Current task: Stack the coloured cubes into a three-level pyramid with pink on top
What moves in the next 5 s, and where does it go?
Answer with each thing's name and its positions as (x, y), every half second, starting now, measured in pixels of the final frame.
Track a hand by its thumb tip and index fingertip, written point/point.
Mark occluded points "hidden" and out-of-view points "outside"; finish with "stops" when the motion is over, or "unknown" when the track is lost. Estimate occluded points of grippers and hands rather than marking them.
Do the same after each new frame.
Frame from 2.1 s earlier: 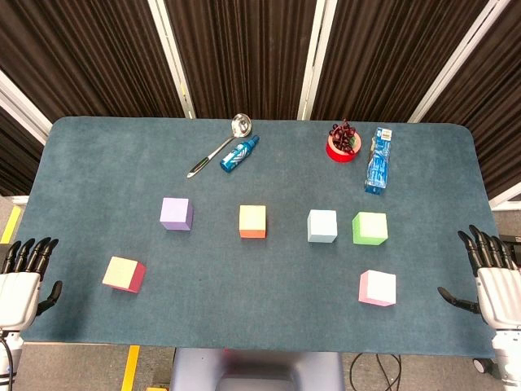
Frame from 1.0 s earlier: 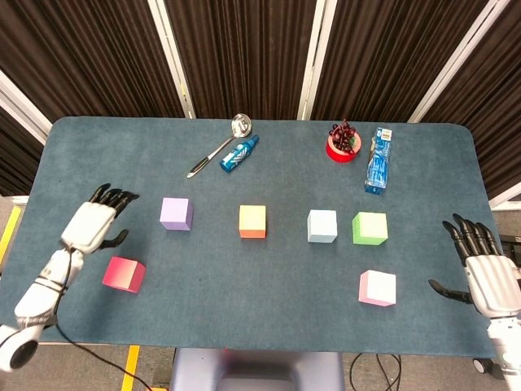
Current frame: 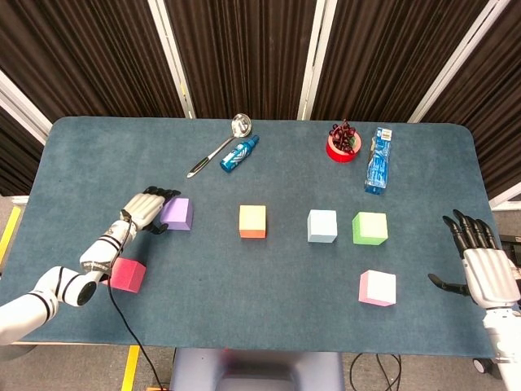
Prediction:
purple cube: (177, 213) (195, 214) (221, 220) (227, 219) (229, 220) (232, 221) (233, 222) stops
orange cube: (252, 222) (252, 222) (252, 222) (254, 222) (256, 223) (258, 223) (259, 223) stops
left robot hand: (167, 225)/(180, 192) (188, 226)/(199, 197) (212, 230)/(226, 203) (220, 229)/(233, 202) (222, 230)/(234, 203) (225, 231)/(237, 204) (227, 232)/(239, 203) (228, 233)/(241, 201) (229, 234)/(242, 199) (224, 233)/(236, 196) (220, 228)/(230, 194)
right robot hand: (429, 275)/(443, 217) (431, 275)/(446, 217) (437, 278)/(454, 219) (442, 277)/(460, 219) (443, 277)/(462, 220) (447, 278)/(466, 221) (449, 278)/(468, 221) (450, 279)/(471, 222) (452, 279)/(472, 222) (448, 279)/(467, 222) (448, 280)/(467, 222)

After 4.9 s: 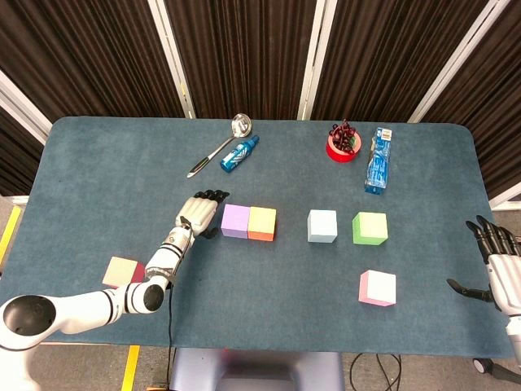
light blue cube: (322, 226) (322, 226) (322, 226) (322, 226) (322, 226) (314, 224) (299, 224) (294, 224) (291, 225) stops
left robot hand: (218, 228)/(229, 194) (226, 228)/(237, 194) (195, 220)/(205, 182) (158, 232)/(169, 195) (149, 240)/(160, 202) (146, 243)/(157, 205) (142, 245)/(152, 206) stops
right robot hand: (448, 279)/(466, 222) (450, 280)/(469, 222) (415, 270)/(420, 211) (353, 249)/(349, 205) (328, 239)/(324, 204) (313, 235)/(312, 206) (297, 235)/(298, 206) (291, 235)/(293, 205) (289, 235)/(290, 206) stops

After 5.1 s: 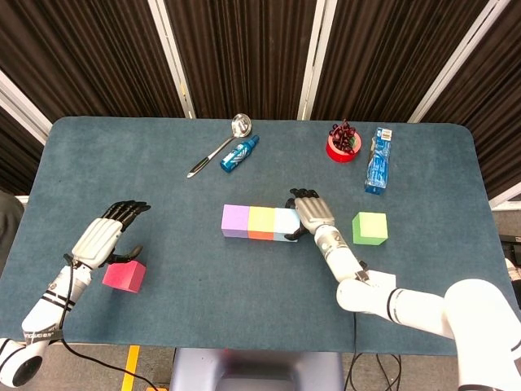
red cube: (124, 275) (124, 275) (124, 275) (124, 275) (124, 275) (124, 275) (124, 275) (124, 275) (131, 264) (160, 234) (209, 211)
left robot hand: (141, 247)/(151, 206) (141, 247)/(151, 206) (141, 249)/(152, 208) (138, 250)/(149, 209) (133, 251)/(143, 210) (125, 263)/(137, 225) (115, 284)/(131, 249) (115, 288)/(132, 250) (126, 279)/(141, 244) (156, 249)/(168, 216) (207, 224)/(218, 192)
right robot hand: (285, 236)/(286, 207) (285, 236)/(284, 204) (293, 234)/(290, 196) (306, 230)/(302, 188) (301, 227)/(297, 187) (325, 231)/(323, 187) (372, 235)/(375, 185) (386, 241)/(388, 189) (389, 242)/(393, 191) (401, 243)/(408, 191) (412, 243)/(420, 191)

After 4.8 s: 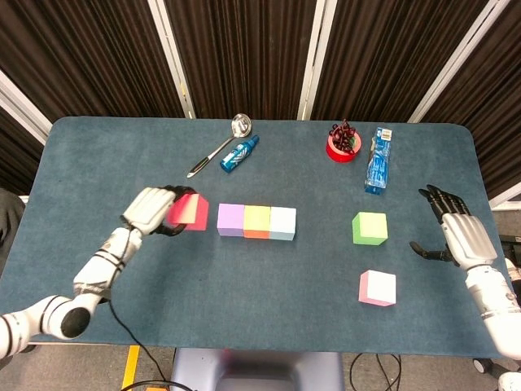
red cube: (187, 212) (232, 210) (238, 209) (243, 210) stops
left robot hand: (185, 225)/(195, 192) (231, 223)/(242, 191) (239, 220)/(248, 189) (244, 222)/(252, 191) (246, 223)/(254, 192) (246, 223)/(254, 192) (247, 223)/(256, 192) (247, 223)/(257, 191) (247, 223)/(259, 188) (246, 225)/(260, 187) (232, 223)/(245, 183)
right robot hand: (410, 244)/(419, 191) (414, 242)/(423, 190) (417, 239)/(426, 188) (419, 239)/(428, 188) (419, 239)/(429, 188) (420, 239)/(430, 188) (421, 239)/(431, 188) (421, 239)/(431, 187) (422, 239)/(432, 187) (423, 239)/(433, 188) (420, 242)/(428, 192)

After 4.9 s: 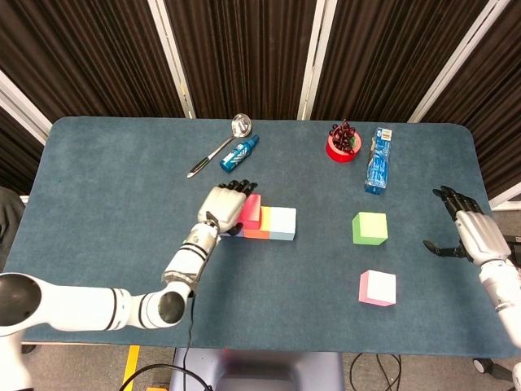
green cube: (370, 228) (370, 228) (369, 228) (356, 223) (320, 213) (289, 213) (277, 213) (275, 213) stops
left robot hand: (242, 224)/(256, 184) (192, 219)/(202, 178) (148, 218)/(154, 177) (135, 230)/(141, 190) (129, 234)/(135, 193) (123, 237)/(128, 196) (120, 238)/(125, 198) stops
right robot hand: (424, 242)/(433, 191) (404, 243)/(407, 198) (383, 242)/(382, 206) (360, 234)/(359, 204) (325, 225)/(324, 193) (292, 225)/(292, 193) (280, 226)/(281, 195) (277, 225)/(278, 194) stops

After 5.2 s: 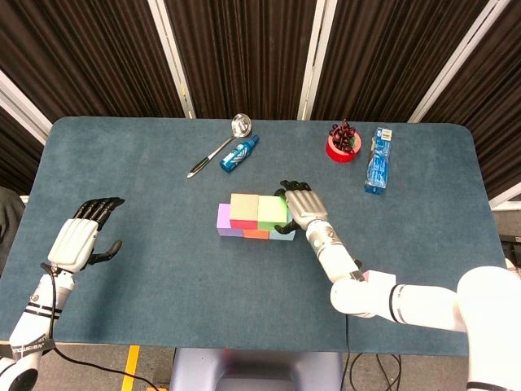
pink cube: (378, 288) (378, 288) (378, 288) (378, 288) (378, 288) (377, 288) (357, 254) (293, 204) (263, 199) stops
left robot hand: (121, 241)/(125, 200) (120, 242)/(124, 201) (119, 240)/(122, 199) (124, 239)/(128, 199) (126, 243)/(130, 203) (119, 240)/(123, 200) (113, 239)/(116, 199) (114, 239)/(117, 200) (112, 244)/(115, 204) stops
right robot hand: (275, 226)/(274, 195) (278, 228)/(276, 187) (314, 235)/(312, 189) (380, 274)/(379, 231) (390, 299)/(390, 259) (382, 302)/(382, 269) (363, 271)/(360, 235) (300, 218)/(294, 182) (268, 210)/(264, 178) stops

